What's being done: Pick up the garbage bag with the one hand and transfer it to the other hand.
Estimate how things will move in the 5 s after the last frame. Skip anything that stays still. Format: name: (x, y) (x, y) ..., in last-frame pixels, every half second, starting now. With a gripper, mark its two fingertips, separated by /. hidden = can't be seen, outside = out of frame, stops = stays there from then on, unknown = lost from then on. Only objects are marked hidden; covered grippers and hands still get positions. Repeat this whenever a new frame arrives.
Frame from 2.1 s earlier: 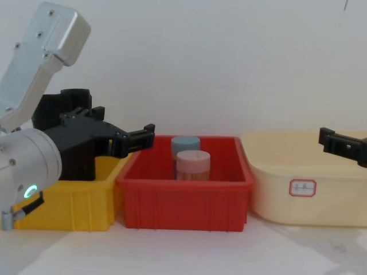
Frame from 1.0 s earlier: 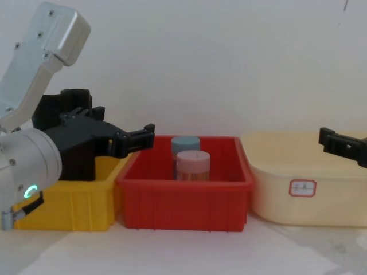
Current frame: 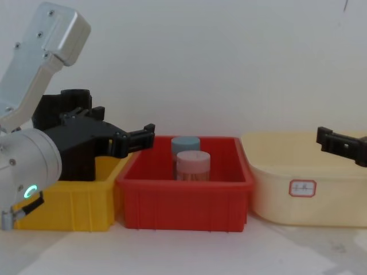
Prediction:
robot's right gripper: (319, 131)/outside (295, 120)/(340, 110) (263, 116)/(299, 104) (237, 116)/(270, 103) (220, 118)/(255, 104) (211, 123)/(249, 110) (198, 133)/(236, 121) (183, 143)/(220, 132) (172, 154)/(209, 142) (168, 163)/(205, 150) (167, 164)/(203, 151)

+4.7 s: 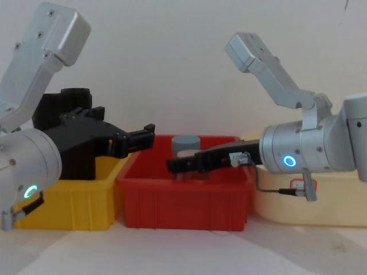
pink-lidded toothpick jar: (193, 180) (193, 180) (192, 180) (196, 164) (220, 122) (257, 63) (311, 70) (320, 129) (320, 164) (311, 163) (311, 163)
robot's left gripper: (106, 109)/(154, 129) (106, 109)/(154, 129) (106, 109)/(154, 129) (106, 109)/(154, 129) (106, 109)/(154, 129) (106, 109)/(154, 129) (106, 109)/(154, 129) (106, 109)/(154, 129) (106, 109)/(154, 129) (104, 104)/(152, 123) (83, 57)/(135, 73)
robot's right gripper: (168, 164)/(204, 151) (169, 163)/(200, 152) (173, 162)/(196, 154) (174, 155)/(198, 147) (193, 98)/(218, 92) (242, 39)/(269, 34) (296, 48)/(325, 42) (313, 95)/(341, 88) (311, 111)/(351, 103) (311, 115)/(352, 107) (311, 117)/(352, 108)

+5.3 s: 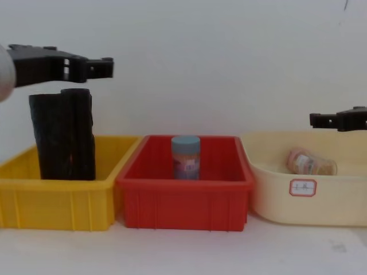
black garbage bag roll: (53, 150) (53, 150) (53, 150) (53, 150) (53, 150) (53, 150) (54, 150) (62, 149) (66, 148) stops
robot's left gripper: (55, 50)/(109, 63) (12, 71)/(66, 78) (0, 89)/(52, 93) (6, 92)/(54, 94) (23, 100)/(68, 102) (27, 105)/(72, 107) (51, 105)/(92, 107) (66, 104)/(98, 106) (73, 104)/(96, 106) stops

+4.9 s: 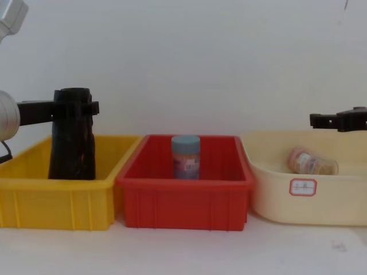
black garbage bag roll: (67, 148) (67, 148) (67, 148) (67, 148) (68, 147) (74, 141) (81, 118) (88, 96) (97, 75) (115, 64) (137, 56)
robot's left gripper: (74, 104)/(97, 106) (74, 104)/(97, 105) (74, 104)/(97, 105) (74, 104)/(97, 105) (75, 103)/(98, 105) (82, 96)/(104, 97) (87, 73)/(107, 73) (93, 51)/(112, 48) (102, 34)/(120, 30) (123, 25)/(140, 20) (144, 19)/(159, 12)
robot's right gripper: (311, 117)/(353, 109) (311, 117)/(353, 109) (311, 117)/(353, 109) (311, 117)/(353, 109) (311, 117)/(353, 109) (311, 117)/(353, 109) (311, 117)/(353, 109) (311, 117)/(353, 109) (311, 117)/(353, 109) (306, 101)/(347, 92) (285, 70)/(323, 58)

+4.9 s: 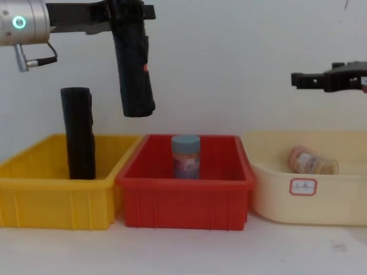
black garbage bag roll: (132, 56) (155, 55) (172, 50) (188, 45) (195, 43) stops
robot's left gripper: (139, 19)/(155, 12) (164, 20)/(178, 13) (186, 12)/(200, 6) (201, 3)/outside outside stops
robot's right gripper: (291, 75)/(329, 63) (261, 58)/(295, 44) (244, 61)/(274, 48) (238, 68)/(269, 58) (231, 70)/(262, 62) (219, 70)/(251, 62) (206, 71)/(238, 62) (197, 69)/(228, 60) (190, 72)/(221, 62) (181, 69)/(212, 58) (170, 69)/(202, 58)

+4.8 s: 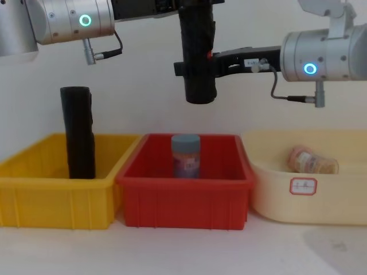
black garbage bag roll: (198, 42) (198, 42) (197, 42) (196, 43) (196, 43) (196, 43) (208, 41) (220, 38) (252, 36) (295, 38) (338, 44)
robot's right gripper: (174, 67)/(205, 57) (167, 73)/(199, 62) (168, 75)/(195, 65) (173, 73)/(189, 68) (173, 73)/(188, 68) (173, 73)/(188, 68) (174, 73)/(189, 68) (192, 71)/(208, 64) (234, 66)/(252, 60) (283, 70)/(303, 63) (324, 77)/(345, 70)

